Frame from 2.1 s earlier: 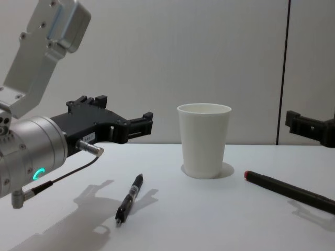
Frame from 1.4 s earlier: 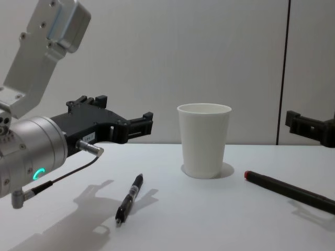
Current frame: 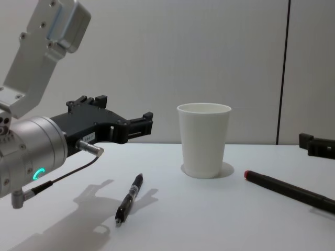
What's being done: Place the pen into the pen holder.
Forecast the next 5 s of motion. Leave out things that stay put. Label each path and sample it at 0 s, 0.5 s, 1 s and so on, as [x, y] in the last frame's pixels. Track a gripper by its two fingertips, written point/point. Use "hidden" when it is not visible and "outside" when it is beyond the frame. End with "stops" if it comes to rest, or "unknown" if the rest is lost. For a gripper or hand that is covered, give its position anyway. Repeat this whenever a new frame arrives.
right gripper: [303, 141]/[334, 124] [294, 157]/[329, 139] [281, 171]/[316, 152] [272, 184]/[305, 165] [272, 190]/[306, 174] [272, 196]/[307, 184] [275, 195]/[305, 185] [277, 195]/[304, 185] [275, 195]/[299, 185] [276, 194]/[297, 186] [277, 193]/[295, 186]

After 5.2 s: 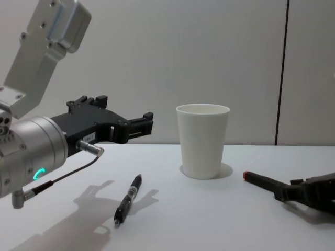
black marker with red ends: [293, 192] [293, 192] [293, 192] [292, 185] [290, 144] [288, 103] [272, 59] [248, 49] [224, 56] [208, 66] [198, 77]
right gripper: [277, 193]/[294, 186] [279, 193]/[292, 187] [281, 192]/[291, 188] [281, 184]/[289, 180] [279, 141]/[287, 137] [277, 98]/[284, 95] [262, 53]/[268, 51] [238, 44]/[244, 41] [217, 53]/[222, 50] [201, 64]/[207, 61] [190, 76]/[197, 72]

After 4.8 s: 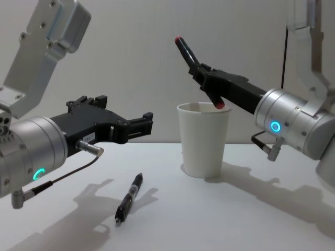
black marker with red ends: [199, 73] [195, 84] [194, 105] [193, 126] stops
right gripper: [192, 71]/[199, 67] [187, 82]/[195, 78] [181, 84]/[201, 82] [175, 85]/[206, 86] [192, 66]/[220, 71] [209, 47]/[233, 55] [227, 46]/[252, 59] [248, 75]/[286, 82] [268, 98]/[312, 97] [288, 117]/[334, 106] [289, 117]/[334, 106]

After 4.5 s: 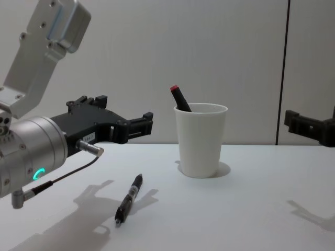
left gripper: [104, 101]/[150, 118] [104, 105]/[150, 121] [105, 112]/[151, 128] [107, 135]/[154, 149] [111, 156]/[158, 169] [113, 171]/[159, 182] [113, 182]/[157, 193] [113, 186]/[156, 198] [116, 189]/[153, 199] [120, 191]/[149, 199] [123, 192]/[148, 200]

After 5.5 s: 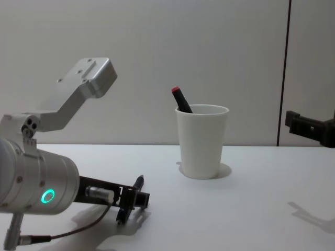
black retractable pen: [129, 199] [129, 199] [129, 199] [129, 200] [130, 199] [129, 199] [126, 178] [129, 143] [139, 106] [149, 69] [184, 69]
left gripper: [127, 194]/[147, 200] [128, 194]/[144, 200] [130, 195]/[142, 199] [131, 196]/[139, 199] [132, 196]/[137, 199] [132, 196]/[136, 198] [128, 175]/[132, 178] [130, 140]/[135, 143] [139, 103]/[144, 106] [148, 66]/[153, 70] [183, 67]/[187, 71]

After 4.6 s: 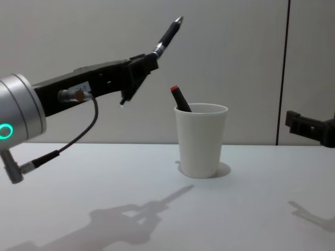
black retractable pen: [151, 62] [192, 71] [233, 81] [244, 83] [249, 83] stops
left gripper: [150, 59]/[155, 62] [191, 70]/[195, 73] [231, 80]/[234, 84] [242, 81]/[245, 86] [247, 82]/[250, 87] stops
right gripper: [289, 118]/[334, 106] [289, 118]/[334, 106] [289, 118]/[334, 106] [290, 113]/[334, 105] [292, 100]/[334, 104] [297, 76]/[330, 97] [298, 49]/[318, 87] [284, 31]/[300, 78] [267, 28]/[285, 74] [260, 33]/[278, 74] [256, 40]/[272, 74]

